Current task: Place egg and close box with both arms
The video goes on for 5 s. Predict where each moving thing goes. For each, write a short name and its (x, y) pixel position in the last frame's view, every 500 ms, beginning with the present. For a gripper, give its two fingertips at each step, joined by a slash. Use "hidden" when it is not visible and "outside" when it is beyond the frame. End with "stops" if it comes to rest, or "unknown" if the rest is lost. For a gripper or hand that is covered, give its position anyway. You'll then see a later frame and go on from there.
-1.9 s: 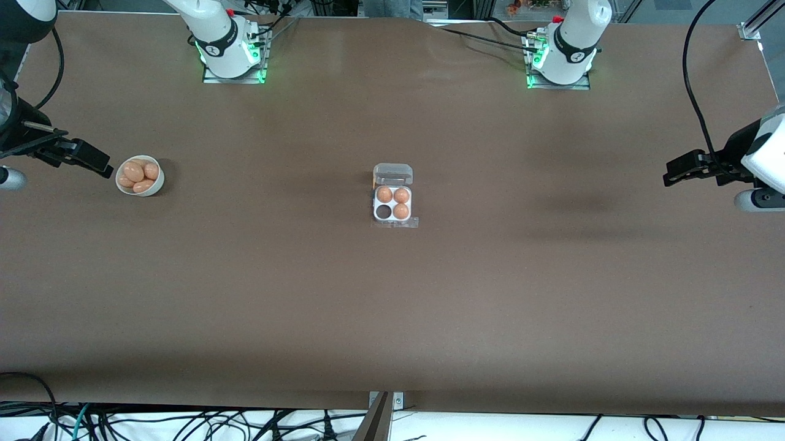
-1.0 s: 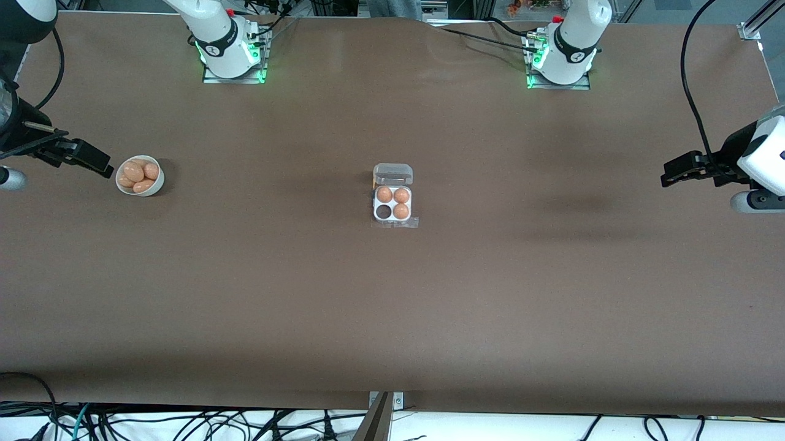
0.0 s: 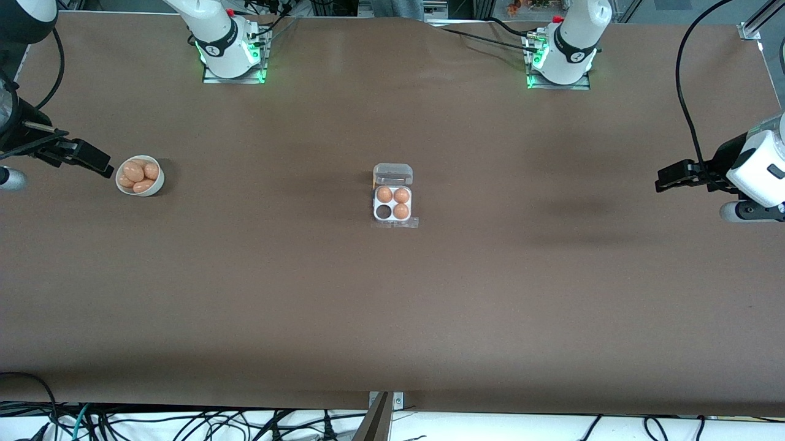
robot's right gripper: (62, 163)/(108, 173) (63, 162)/(109, 172) (75, 151)/(119, 157) (89, 166)/(126, 172) (102, 165)/(135, 161) (113, 177)/(144, 169) (117, 180)/(145, 172) (123, 175)/(147, 167) (125, 173)/(144, 168) stops

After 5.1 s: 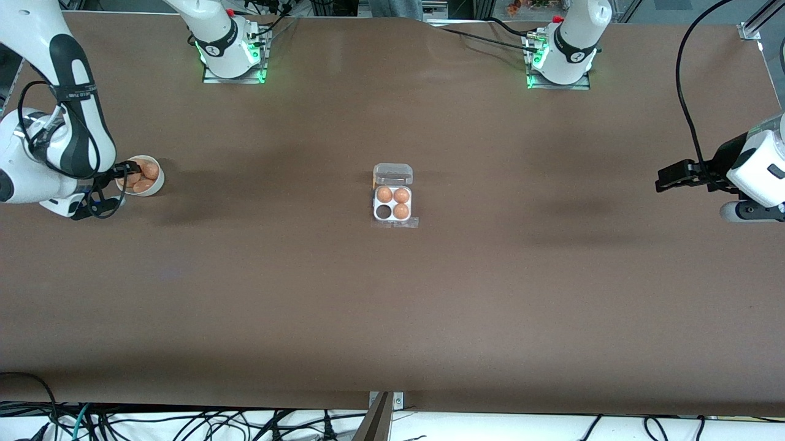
brown egg: (134, 174) (140, 170) (190, 174) (241, 182) (285, 197) (328, 212) (366, 222) (386, 214) (391, 208) (388, 209) (384, 210)
robot's right gripper: (123, 174)/(138, 169) (127, 173)/(142, 170) (183, 175)/(197, 177) (237, 179)/(247, 186) (280, 186)/(288, 198) (327, 207)/(331, 220) (368, 216)/(371, 231) (386, 207)/(390, 221) (391, 199)/(396, 213) (389, 196)/(394, 210) (380, 190)/(392, 214)

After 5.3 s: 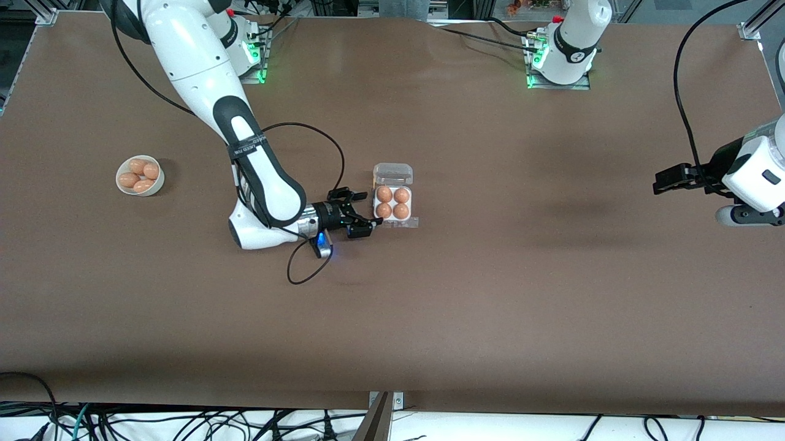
clear plastic egg box lid: (392, 174) (392, 174) (392, 174) (392, 174) (392, 174) (392, 174) hidden hidden hidden (392, 199) (392, 202)
robot's left gripper: (656, 189)/(704, 188) (614, 183)/(660, 187) (542, 159)/(563, 157) (464, 135)/(469, 135) (426, 135)/(428, 135) (400, 142)/(402, 141) (389, 143)/(391, 143) (389, 154)/(392, 154) (388, 164)/(390, 163) (389, 174)/(391, 173) (404, 201)/(419, 196)
robot's right gripper: (367, 195)/(381, 218) (290, 219)/(317, 229) (192, 219)/(232, 221) (94, 169)/(141, 177) (41, 146)/(94, 157) (57, 147)/(106, 156) (60, 153)/(107, 162) stops

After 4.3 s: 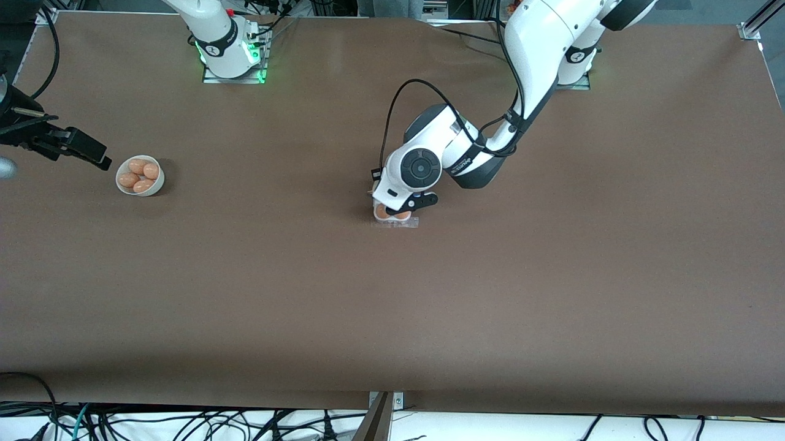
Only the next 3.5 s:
robot's left gripper: (391, 170)/(392, 170) (389, 182)/(394, 181) (427, 225)/(456, 213) (538, 248)/(580, 233) (620, 239)/(667, 233) (664, 215)/(715, 216) (656, 184)/(707, 186) (655, 182)/(705, 183)

